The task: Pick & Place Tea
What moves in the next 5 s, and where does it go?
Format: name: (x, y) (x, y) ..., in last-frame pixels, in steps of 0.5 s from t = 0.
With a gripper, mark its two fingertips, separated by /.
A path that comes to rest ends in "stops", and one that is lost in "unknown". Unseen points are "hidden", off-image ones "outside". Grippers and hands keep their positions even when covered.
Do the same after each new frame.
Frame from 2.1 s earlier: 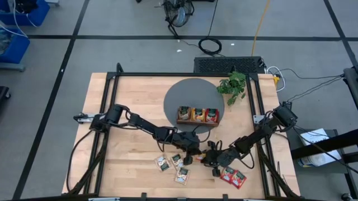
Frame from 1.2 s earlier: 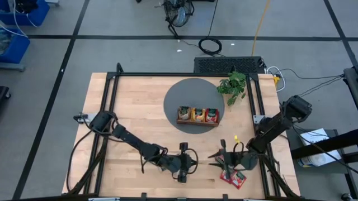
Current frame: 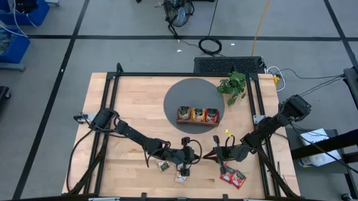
yellow tea packet: (203, 159) (202, 157) (199, 147) (199, 118) (198, 116) stops
robot's left gripper: (200, 157)/(200, 158) (194, 153)/(194, 160) (180, 166)/(180, 166) (181, 165)/(181, 166) (181, 165)/(181, 166) (181, 165)/(181, 165) (180, 167)/(180, 167) (177, 174)/(177, 175) (177, 166)/(177, 166) (175, 164)/(175, 164) (179, 157)/(179, 158)
robot's right gripper: (202, 158)/(202, 158) (203, 157)/(203, 157) (201, 147)/(201, 147) (200, 119)/(200, 119) (200, 114)/(200, 114) (198, 115)/(198, 115) (197, 116)/(197, 113) (200, 140)/(199, 137) (199, 156)/(199, 156) (189, 160)/(189, 160) (189, 158)/(189, 158)

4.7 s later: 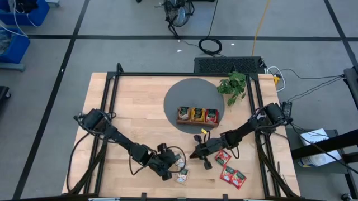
grey tea packet: (179, 161) (182, 157) (184, 157) (184, 156) (184, 157) (183, 157) (183, 157) (183, 157) (183, 158) (186, 163) (188, 166)
robot's left gripper: (176, 162)/(176, 162) (180, 156)/(180, 156) (182, 155)/(182, 155) (184, 155)/(184, 156) (186, 153)/(186, 155) (177, 144)/(181, 149) (177, 146)/(182, 153) (179, 151)/(182, 157) (178, 156)/(181, 161) (182, 159)/(182, 160) (188, 162)/(188, 162)
robot's right gripper: (188, 158)/(188, 157) (189, 159)/(189, 158) (189, 165)/(189, 165) (191, 159)/(191, 159) (195, 157)/(195, 157) (195, 157)/(195, 157) (195, 157)/(195, 157) (195, 156)/(195, 156) (195, 156)/(195, 156) (193, 157)/(193, 157) (200, 170)/(200, 169)

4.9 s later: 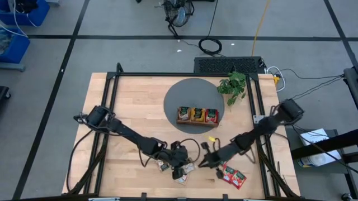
grey tea packet: (187, 167) (189, 163) (192, 159) (194, 156) stops
robot's left gripper: (187, 164)/(188, 164) (190, 159)/(190, 159) (190, 157)/(190, 157) (192, 153)/(192, 153) (195, 153)/(195, 153) (194, 152)/(194, 153) (187, 147)/(188, 155) (191, 150)/(192, 160) (191, 148)/(193, 158) (192, 154)/(192, 154) (191, 153)/(191, 154)
robot's right gripper: (197, 167)/(197, 167) (201, 160)/(200, 157) (196, 154)/(194, 147) (194, 153)/(193, 146) (194, 151)/(194, 147) (194, 149)/(194, 149) (196, 151)/(196, 150) (197, 153)/(197, 153) (198, 154)/(198, 154) stops

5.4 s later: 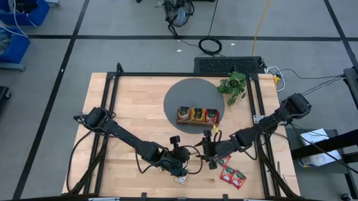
grey tea packet: (195, 155) (195, 155) (195, 153) (196, 150) (194, 140) (187, 119) (185, 114) stops
robot's left gripper: (190, 153)/(190, 153) (190, 153)/(190, 153) (190, 153)/(190, 154) (177, 153)/(178, 156) (170, 178)/(170, 179) (170, 173)/(170, 173) (170, 168)/(170, 169) (170, 168)/(170, 169) (171, 167)/(170, 168) (171, 167)/(171, 168) (172, 164)/(171, 165)
robot's right gripper: (195, 156)/(194, 147) (194, 155)/(194, 153) (195, 153)/(195, 153) (198, 147)/(198, 147) (195, 144)/(195, 144) (189, 121)/(189, 121) (187, 111)/(187, 111) (186, 113)/(186, 113) (184, 114)/(184, 114) (182, 114)/(182, 110) (193, 127)/(192, 122)

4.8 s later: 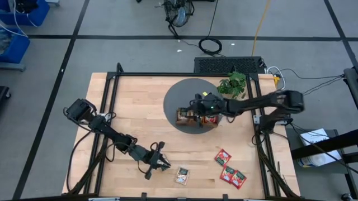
red tea packet: (223, 157) (223, 157) (223, 157) (223, 157) (223, 157) (221, 157) (215, 158) (215, 158) (215, 158) (213, 155) (212, 152)
robot's left gripper: (171, 167)/(171, 168) (173, 159)/(173, 161) (189, 169)/(189, 170) (193, 171)/(192, 172) stops
robot's right gripper: (183, 115)/(183, 110) (210, 155)/(210, 154) (222, 173)/(222, 173) (224, 165)/(224, 165) (225, 159)/(225, 159) (220, 158)/(220, 158) (212, 161)/(212, 161) (220, 166)/(220, 166) (222, 163)/(222, 163) (214, 163)/(214, 163) (206, 161)/(206, 161)

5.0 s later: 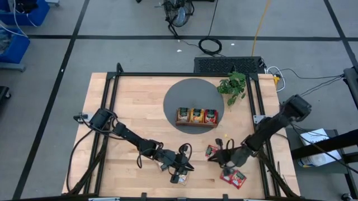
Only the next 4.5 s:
red tea packet: (212, 152) (212, 153) (210, 157) (208, 161) stops
robot's left gripper: (194, 170)/(194, 171) (194, 170)/(194, 171) (193, 170)/(193, 171) (197, 177)/(197, 178) (202, 165)/(202, 166) (203, 157)/(204, 158) (207, 152)/(207, 153) (206, 171)/(206, 173) stops
robot's right gripper: (206, 161)/(206, 161) (217, 147)/(217, 147) (213, 159)/(213, 159) (213, 156)/(213, 156) (217, 162)/(217, 162) (217, 164)/(217, 164) (216, 162)/(216, 162) (214, 158)/(214, 158) (217, 150)/(217, 147) (219, 151)/(219, 147)

